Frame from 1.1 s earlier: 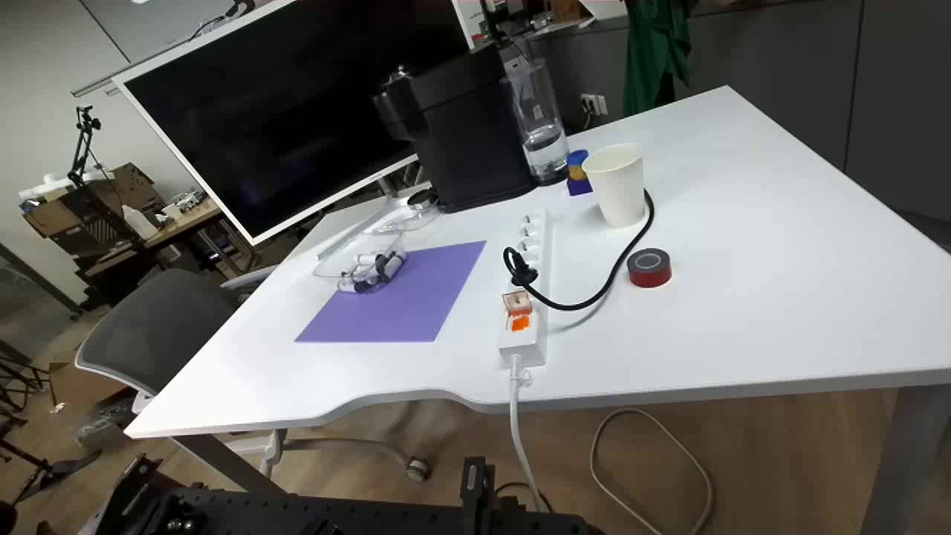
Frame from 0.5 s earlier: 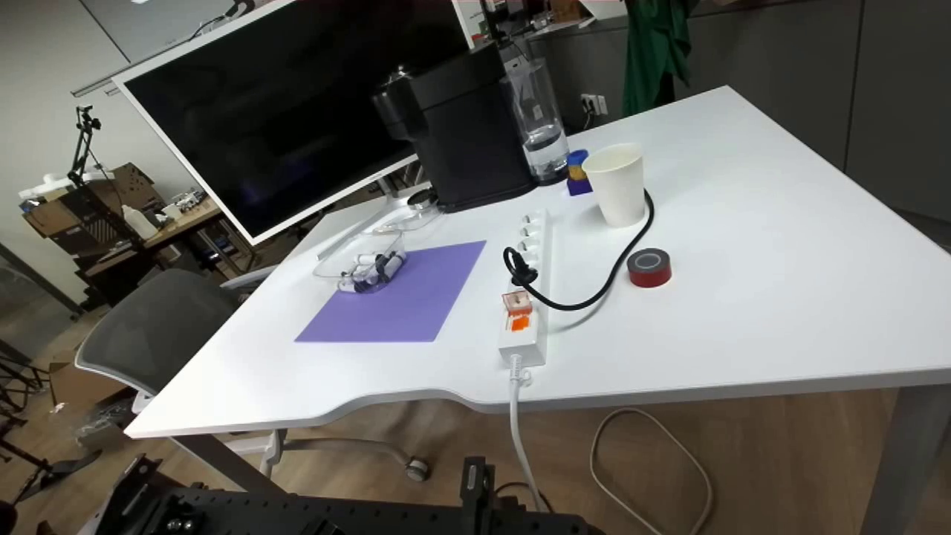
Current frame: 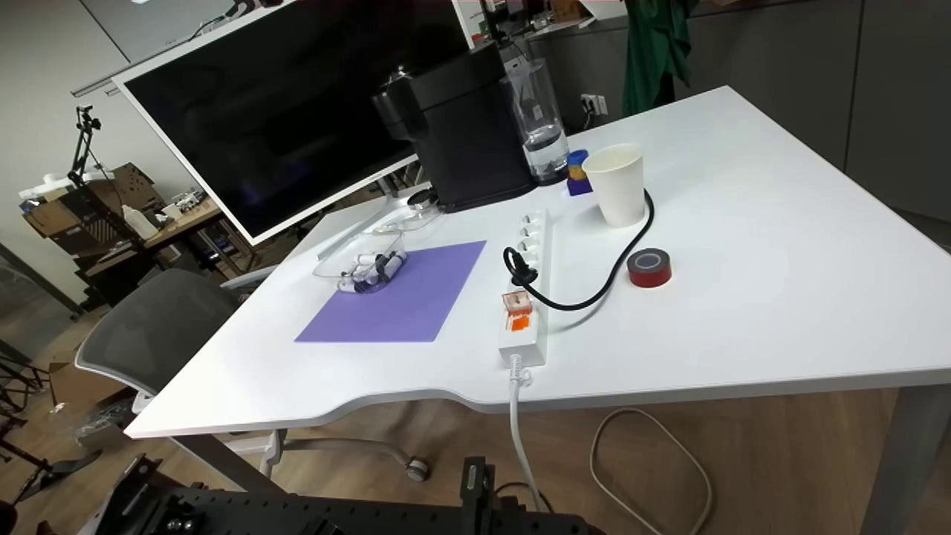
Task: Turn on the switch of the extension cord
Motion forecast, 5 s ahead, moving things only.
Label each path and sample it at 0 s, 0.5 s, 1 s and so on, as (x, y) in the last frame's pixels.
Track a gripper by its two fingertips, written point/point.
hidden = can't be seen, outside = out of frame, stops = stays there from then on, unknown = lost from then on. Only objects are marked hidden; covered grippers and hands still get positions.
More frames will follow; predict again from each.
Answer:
gripper: outside/(279, 0) (418, 70)/(362, 110) (442, 219)/(413, 228) (454, 281)/(454, 281) (462, 284)/(462, 284) (499, 297)/(498, 298) (515, 306)/(514, 306) (519, 314)/(519, 314) stops

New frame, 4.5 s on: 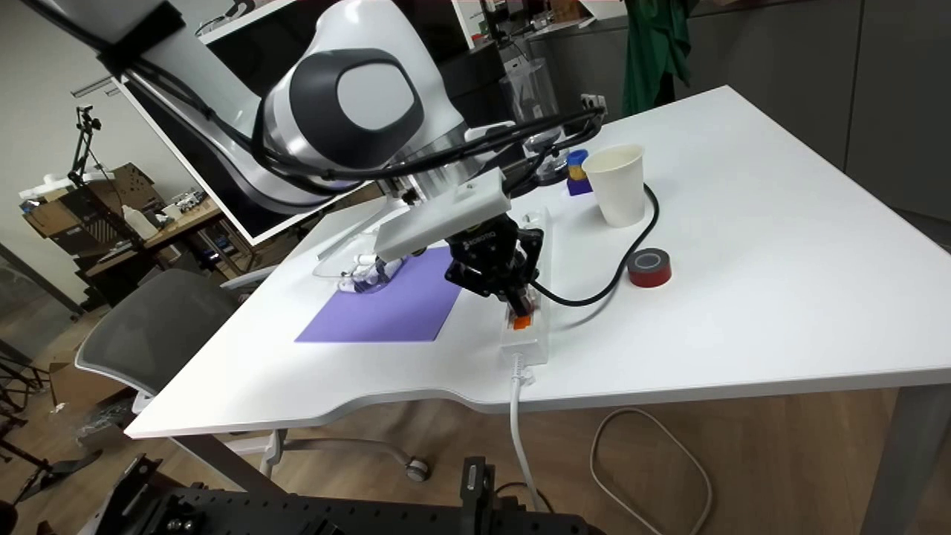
white power strip with orange switch: (528, 290) (528, 290) (528, 290) (528, 290) (529, 290) (530, 290) (534, 296) (539, 303) (538, 308) (538, 301) (538, 299)
gripper: (527, 311)/(527, 311) (523, 312)/(523, 312) (518, 313)/(518, 313) (521, 324)/(521, 324) (522, 317)/(522, 317) (525, 318)/(524, 318) (534, 328)/(533, 328) (544, 335)/(543, 335) (544, 346)/(543, 346) (517, 293)/(516, 293) (467, 192)/(451, 199)

